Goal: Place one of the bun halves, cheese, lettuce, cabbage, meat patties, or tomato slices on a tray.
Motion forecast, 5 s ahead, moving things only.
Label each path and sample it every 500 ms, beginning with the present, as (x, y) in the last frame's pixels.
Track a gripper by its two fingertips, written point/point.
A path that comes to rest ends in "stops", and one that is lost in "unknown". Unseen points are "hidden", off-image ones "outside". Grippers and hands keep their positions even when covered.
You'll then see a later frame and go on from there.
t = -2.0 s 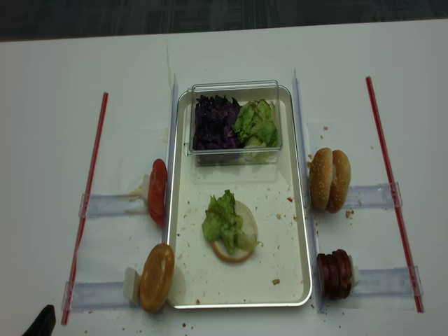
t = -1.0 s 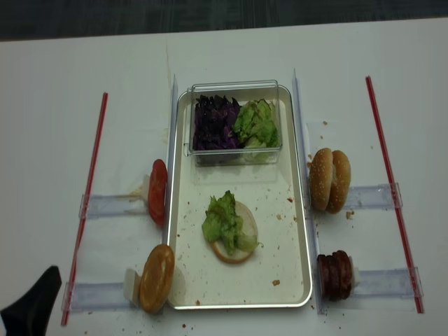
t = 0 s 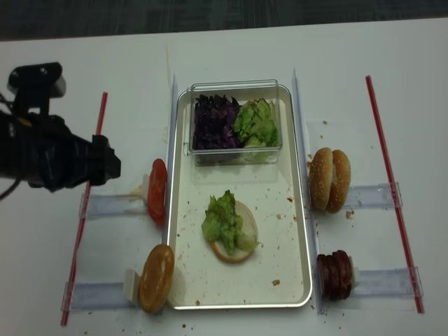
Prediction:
black robot gripper: (91, 183)/(118, 171) (81, 173)/(124, 169) (68, 176)/(113, 175) (104, 183)/(149, 186) (137, 195)/(179, 201) (143, 199)/(180, 205) (146, 194)/(179, 201) (147, 190)/(179, 197) (149, 186)/(180, 193) stops

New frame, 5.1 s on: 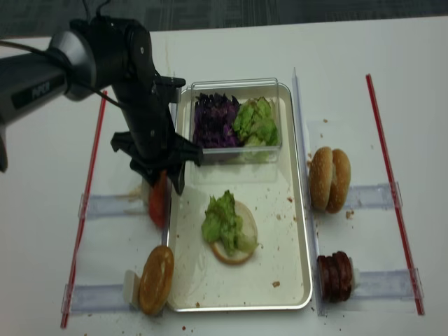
red tomato slices: (160, 192) (160, 191) (159, 191) (159, 183) (160, 160) (169, 142) (193, 132) (214, 132) (227, 166) (235, 194) (237, 211)
black robot gripper: (153, 186)/(180, 195) (154, 188)/(171, 194) (157, 189)/(164, 193) (159, 183)/(164, 184) (161, 161)/(165, 162) (170, 144)/(175, 144) (196, 135)/(200, 133) (217, 138)/(222, 135) (230, 173)/(235, 169) (238, 202)/(243, 197) (240, 219)/(245, 215)

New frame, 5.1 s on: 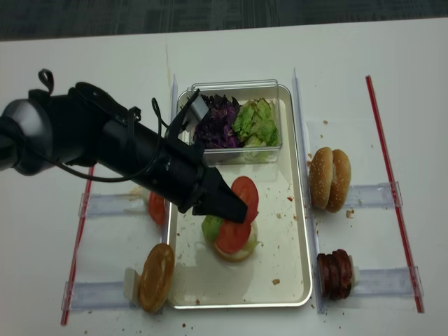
red tomato slices: (237, 215) (229, 200) (231, 208) (232, 217) (232, 222) (232, 221) (232, 222) (228, 227) (225, 226) (222, 225) (220, 225)
green lettuce leaf: (226, 223) (226, 223) (226, 223) (226, 223) (226, 223) (226, 223) (226, 223) (224, 225) (221, 224) (217, 224) (215, 223)
black robot gripper: (240, 223)/(245, 219) (231, 207)/(235, 202) (233, 214)/(237, 208) (233, 220)/(238, 215) (233, 225)/(238, 219) (233, 224)/(239, 217) (227, 222)/(241, 211) (215, 226)/(244, 207) (212, 225)/(242, 208) (209, 224)/(240, 209) (209, 224)/(242, 214)

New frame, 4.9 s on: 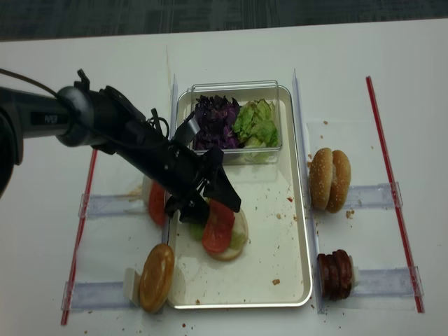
black robot gripper: (206, 223)/(239, 210) (213, 218)/(243, 215) (206, 194)/(230, 197) (187, 171)/(211, 181) (179, 161)/(200, 177) (168, 150)/(187, 172) (109, 138)/(144, 154) (59, 133)/(107, 144) (48, 163)/(94, 172) (53, 232)/(72, 224) (41, 318)/(56, 281)

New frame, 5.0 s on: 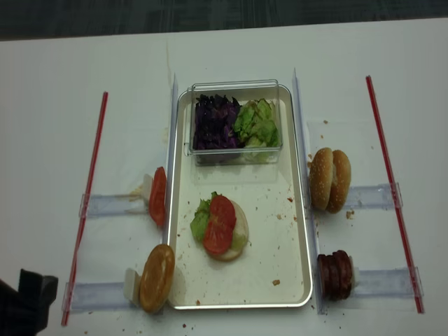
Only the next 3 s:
black robot gripper: (41, 318)/(56, 281) (43, 323)/(53, 296) (43, 316)/(48, 305) (42, 313)/(45, 306) (39, 309)/(41, 303) stops

